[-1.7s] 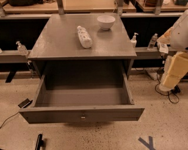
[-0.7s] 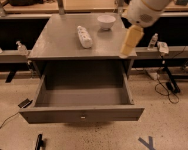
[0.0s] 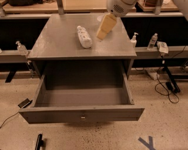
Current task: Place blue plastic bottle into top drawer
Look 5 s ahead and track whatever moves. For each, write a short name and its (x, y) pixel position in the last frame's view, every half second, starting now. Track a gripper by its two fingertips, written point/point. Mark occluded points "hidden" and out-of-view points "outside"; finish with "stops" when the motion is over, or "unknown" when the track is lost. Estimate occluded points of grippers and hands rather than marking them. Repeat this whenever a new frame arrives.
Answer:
robot gripper with yellow fingers: (99, 40)/(108, 5) (97, 38)/(109, 5) (95, 36)/(110, 5) (93, 36)/(110, 11) (91, 34)/(111, 13) (90, 33)/(112, 15) (84, 31)/(107, 15) (78, 33)/(100, 18) (72, 41)/(93, 26) (73, 42)/(92, 29) (75, 43)/(91, 33)

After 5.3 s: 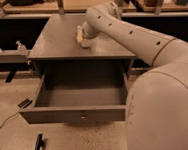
clear plastic bottle with blue label: (84, 37) (86, 37) (87, 37) (88, 37) (89, 37) (89, 42) (89, 54) (91, 67) (88, 68) (87, 83) (89, 88)
robot gripper with yellow fingers: (78, 42)/(89, 36) (81, 41)/(91, 36) (83, 41)/(92, 36) (86, 40)/(93, 36) (88, 40)/(95, 35) (91, 44)/(96, 40) (99, 58)/(101, 52) (102, 72)/(102, 61) (99, 73)/(99, 62) (97, 87)/(95, 75) (98, 92)/(95, 80)

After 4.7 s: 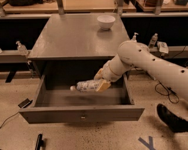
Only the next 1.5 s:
clear plastic bottle with blue label: (88, 86) (90, 89) (92, 92) (93, 94)
robot gripper with yellow fingers: (97, 91)/(95, 79) (99, 93)/(95, 81) (101, 97)/(95, 79) (103, 102)/(95, 74)

